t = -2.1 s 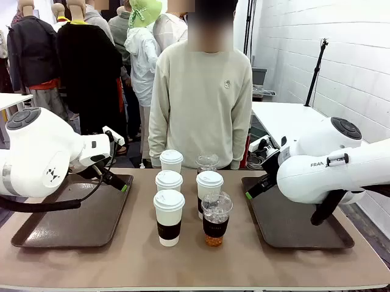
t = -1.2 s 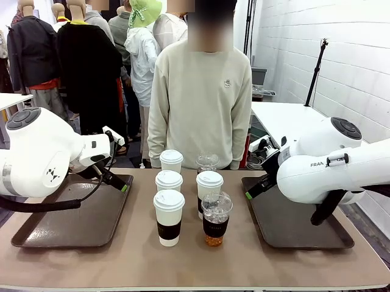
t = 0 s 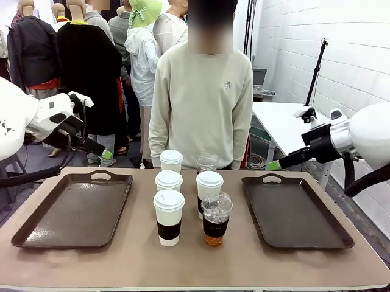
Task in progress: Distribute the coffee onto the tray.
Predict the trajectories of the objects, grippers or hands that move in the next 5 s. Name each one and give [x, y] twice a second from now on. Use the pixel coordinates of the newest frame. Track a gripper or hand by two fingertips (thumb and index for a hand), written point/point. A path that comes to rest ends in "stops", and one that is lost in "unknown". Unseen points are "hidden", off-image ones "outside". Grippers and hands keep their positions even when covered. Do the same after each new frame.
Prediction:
white lidded paper coffee cup: [169, 218] [169, 218] [169, 218] [169, 218] [169, 218] [171, 195] [150, 165] [129, 135] [88, 165] [80, 169] [80, 169]
hand on the left: outside [156, 163]/[152, 168] [158, 147]/[161, 151] [167, 151]/[168, 159] [184, 193]/[169, 213] [185, 166]/[170, 178] [163, 140]/[146, 150] [141, 113]/[121, 121] [102, 150]/[84, 151] [97, 150]/[76, 149] [123, 150]/[98, 141]
robot's left gripper: [109, 156]/[91, 151] [105, 159]/[89, 157] stops
robot's right gripper: [283, 161]/[270, 166] [282, 168]/[272, 170] [281, 169]/[271, 169] [282, 170]/[272, 170] [283, 170]/[273, 170] [275, 168]/[270, 178] [270, 177]/[273, 193] [272, 178]/[274, 194] [260, 187]/[262, 204] [245, 203]/[249, 222] [242, 207]/[246, 227]

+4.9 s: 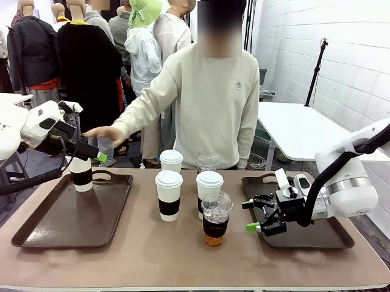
white lidded paper coffee cup: [169, 195] [169, 195] [169, 195] [169, 195] [169, 195] [169, 195] [169, 195] [169, 194] [164, 183] [139, 161] [104, 158]
clear plastic iced coffee cup: [216, 219] [216, 219] [216, 219] [216, 219] [216, 219] [216, 219] [215, 219] [215, 219] [220, 216] [247, 204] [273, 205]
hand on the left: [113, 147]/[83, 135] [160, 162]/[157, 165] [161, 163]/[156, 167] [161, 163]/[156, 168] [167, 160]/[161, 164] [174, 156]/[165, 161] [175, 168]/[171, 175] [176, 178]/[175, 187] [171, 161]/[168, 173] [147, 137]/[136, 147] [115, 140]/[100, 141]
robot's right gripper: [242, 207]/[246, 227] [242, 207]/[246, 227] [235, 208]/[238, 226] [229, 213]/[232, 231] [224, 213]/[226, 231] [218, 214]/[221, 232] [212, 214]/[216, 232] [210, 217]/[212, 231] [210, 215]/[213, 228] [240, 201]/[245, 215] [273, 200]/[279, 213]

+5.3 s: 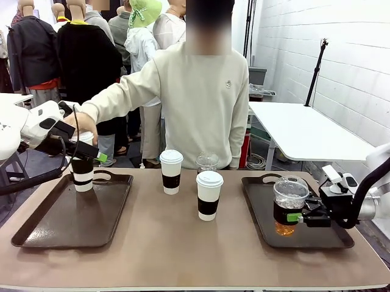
white lidded paper coffee cup: [82, 156] [68, 178] [64, 183] stops
white lidded paper coffee cup: [171, 172] [171, 172] [171, 172] [171, 172] [171, 172] [171, 172] [171, 172] [171, 172] [170, 167] [164, 165] [134, 174]
hand on the left: [96, 142]/[77, 137] [79, 161]/[60, 165] [80, 166]/[56, 169] [115, 143]/[97, 145] [156, 155]/[150, 159] [166, 154]/[166, 157] [168, 148]/[173, 147] [170, 141]/[179, 138] [175, 141]/[174, 141] [174, 145]/[160, 149] [147, 156]/[127, 159]
robot's right gripper: [281, 204]/[287, 217] [281, 211]/[287, 224] [280, 209]/[285, 223] [279, 208]/[284, 221] [278, 210]/[283, 223] [281, 212]/[287, 228] [291, 211]/[296, 227] [301, 211]/[306, 227] [300, 211]/[305, 227] [303, 205]/[308, 221] [311, 176]/[315, 190]

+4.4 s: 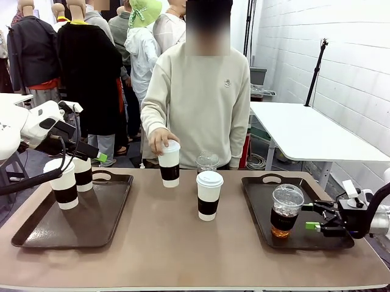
white lidded paper coffee cup: [169, 163] [140, 172] [110, 181] [99, 185] stops
white lidded paper coffee cup: [208, 195] [208, 195] [208, 195] [208, 195] [208, 195] [208, 195] [208, 195] [208, 195] [208, 195] [208, 195] [187, 185]
hand on the left: [179, 142]/[167, 147] [152, 154]/[134, 157] [125, 165]/[100, 168] [129, 155]/[112, 156] [159, 148]/[153, 150] [174, 157]/[168, 160] [173, 164]/[166, 167] [165, 153]/[158, 159] [190, 167]/[182, 174] [215, 181]/[206, 190] [198, 171]/[188, 180]
robot's right gripper: [302, 208]/[306, 225] [310, 182]/[314, 196] [308, 154]/[311, 168] [286, 137]/[289, 148] [276, 136]/[279, 147] [278, 136]/[281, 146] [275, 135]/[278, 146] [263, 134]/[267, 145] [253, 140]/[258, 150] [242, 144]/[248, 155] [248, 141]/[254, 152]

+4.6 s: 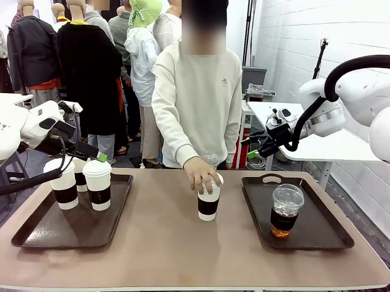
white lidded paper coffee cup: [208, 195] [182, 182] [155, 169] [128, 156] [118, 163] [108, 170] stops
hand on the left: [220, 184]/[211, 193] [193, 168]/[182, 177] [166, 152]/[154, 161] [139, 136]/[125, 145] [132, 146]/[113, 148] [124, 156]/[102, 150] [153, 159]/[141, 157] [170, 163]/[165, 163] [170, 164]/[165, 163] [168, 164]/[163, 164] [158, 162]/[154, 165]
robot's right gripper: [242, 145]/[248, 156] [251, 141]/[257, 151] [255, 142]/[260, 152] [249, 144]/[255, 154] [238, 147]/[242, 157] [235, 151]/[238, 161] [235, 151]/[239, 161] [231, 156]/[234, 165] [224, 162]/[226, 171] [219, 163]/[222, 172] [213, 167]/[217, 176]

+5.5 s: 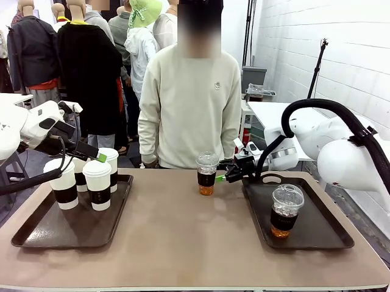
clear plastic iced coffee cup: [207, 173] [207, 173] [206, 174] [205, 174] [216, 159] [234, 151] [253, 159] [260, 170] [262, 175] [264, 178] [265, 180]
robot's right gripper: [211, 170]/[215, 179] [206, 171]/[211, 181] [203, 173]/[208, 181] [203, 174]/[207, 179] [210, 164]/[214, 169] [233, 150]/[236, 155] [252, 160]/[255, 166] [257, 172]/[260, 178] [259, 174]/[262, 181] [259, 176]/[262, 182] [263, 181]/[266, 187]

